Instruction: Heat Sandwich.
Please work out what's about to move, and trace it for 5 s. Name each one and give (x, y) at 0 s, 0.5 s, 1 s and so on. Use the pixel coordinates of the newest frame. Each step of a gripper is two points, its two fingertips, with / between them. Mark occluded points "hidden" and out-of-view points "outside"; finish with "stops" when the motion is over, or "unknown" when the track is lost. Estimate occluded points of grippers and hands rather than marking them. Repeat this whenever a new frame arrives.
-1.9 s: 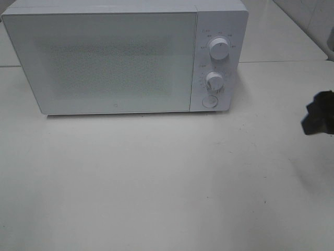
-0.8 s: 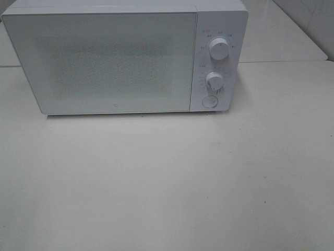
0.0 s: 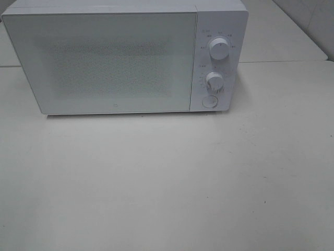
black robot gripper: outside outside outside outside outside outside outside outside outside (254, 54)/(259, 37) (212, 72)/(215, 64)

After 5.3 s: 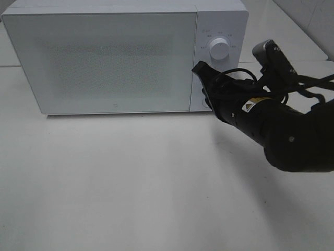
white microwave door: (106, 63) (106, 63) (106, 63) (106, 63) (106, 63) (106, 64) (102, 72) (81, 99) (62, 112) stops
black robot gripper: (208, 93)/(210, 89) (212, 107)/(213, 104) (212, 106)/(212, 103) (212, 105)/(212, 102) (211, 104)/(211, 101) (210, 102)/(210, 100) (210, 102)/(210, 99) (210, 102)/(210, 99) (210, 102)/(210, 99) (210, 104)/(210, 101) (212, 106)/(212, 103)

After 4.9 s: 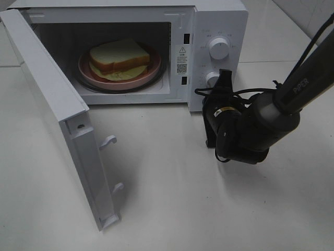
black robot gripper: (211, 105)/(211, 102) (216, 110)/(216, 107) (230, 114)/(230, 109) (249, 101)/(247, 95) (242, 91)/(244, 79) (218, 113)/(223, 94) (225, 111)/(214, 93) (242, 92)/(222, 84) (238, 84)/(217, 84) (229, 98)/(207, 102) (177, 94)/(161, 99)

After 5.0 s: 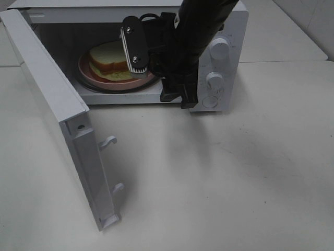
pink plate: (120, 67) (120, 67) (120, 67) (120, 67) (120, 67) (119, 67) (121, 65) (127, 62) stops
sandwich: (120, 60) (120, 60) (120, 60) (120, 60) (120, 60) (119, 60) (121, 59) (127, 54) stops
black robot gripper: (177, 94)/(161, 99) (152, 98)/(140, 101) (148, 93)/(139, 98) (148, 83)/(141, 90) (146, 75)/(141, 84) (144, 72)/(139, 82) (141, 74)/(138, 83) (140, 76)/(138, 82) stops

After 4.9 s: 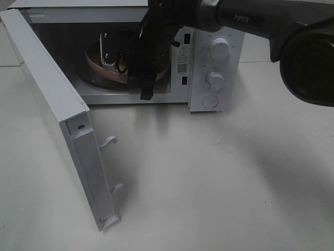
pink plate: (128, 61) (126, 62) (124, 62) (121, 66) (119, 72) (123, 81) (140, 94) (160, 104) (173, 121) (199, 131) (230, 136)
sandwich: (128, 54) (126, 54) (124, 55) (122, 59) (120, 64) (125, 73) (141, 86) (162, 95) (174, 111) (199, 120) (230, 125)
black robot gripper: (138, 75)/(136, 81) (137, 76)/(135, 82) (135, 78)/(133, 83) (136, 83)/(134, 89) (138, 90)/(136, 95) (146, 99)/(144, 104) (165, 110)/(163, 116) (189, 121)/(187, 127) (211, 139)/(208, 145) (242, 149)/(240, 155) (276, 154)/(273, 160)

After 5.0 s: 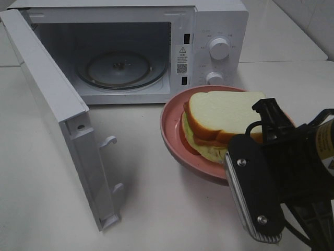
pink plate: (230, 136) (271, 133) (304, 116) (314, 102) hidden hidden (333, 144) stops
sandwich: (230, 125) (276, 123) (308, 108) (319, 95) hidden hidden (333, 137) stops
black robot gripper: (276, 154)/(273, 160) (303, 153)/(301, 159) (291, 129)/(289, 135) (301, 109)/(300, 115) (330, 110)/(327, 114) (328, 127)/(323, 131) (316, 134)/(306, 140) (324, 114)/(300, 119) (332, 94)/(294, 98) (333, 79)/(316, 84) outside

